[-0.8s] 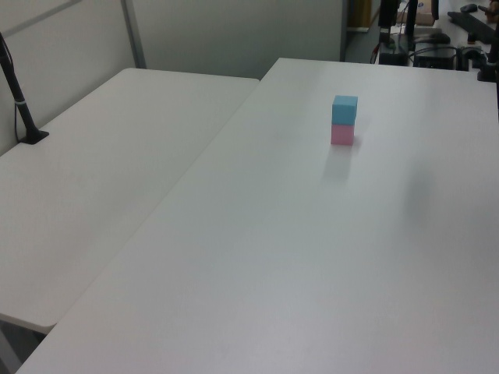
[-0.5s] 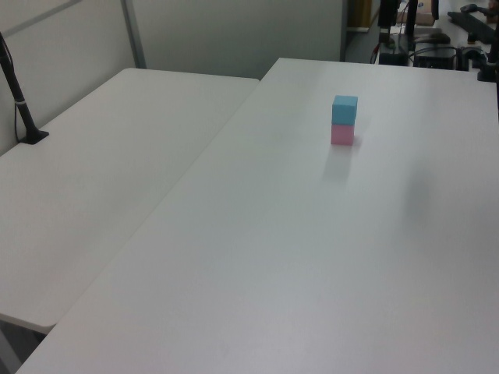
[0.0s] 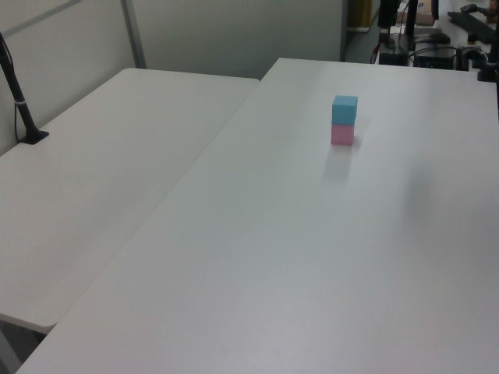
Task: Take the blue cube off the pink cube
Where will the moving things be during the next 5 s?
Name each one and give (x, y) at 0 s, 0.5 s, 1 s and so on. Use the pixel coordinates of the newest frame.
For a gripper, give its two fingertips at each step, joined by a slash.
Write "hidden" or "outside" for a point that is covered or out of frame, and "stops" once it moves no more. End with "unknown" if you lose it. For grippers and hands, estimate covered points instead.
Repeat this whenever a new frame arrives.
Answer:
blue cube: (345, 110) (345, 110) (345, 110) (345, 110) (345, 110) (345, 110) (345, 110) (345, 110) (345, 109) (344, 111) (335, 128)
gripper: (391, 26)/(384, 42) (391, 26)/(384, 42) (396, 24)/(389, 39) (402, 20)/(405, 34) (379, 56)/(377, 68) (358, 86)/(350, 99) (349, 99)/(341, 112) (353, 92)/(344, 107) (351, 102)/(344, 115) (353, 102)/(349, 112) (340, 123)/(333, 132)

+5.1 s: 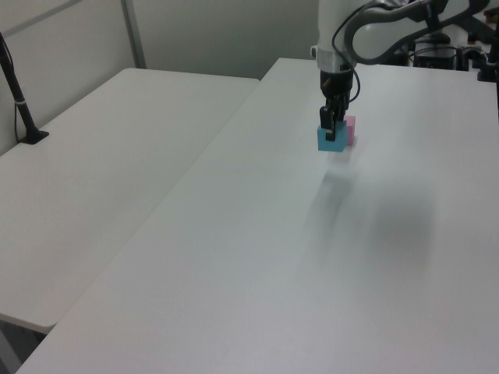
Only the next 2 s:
blue cube: (332, 135) (318, 159) (317, 168) stops
gripper: (339, 129)/(331, 139) (324, 154)/(315, 164) (323, 156)/(311, 173) (345, 113)/(331, 132) (402, 43)/(386, 62)

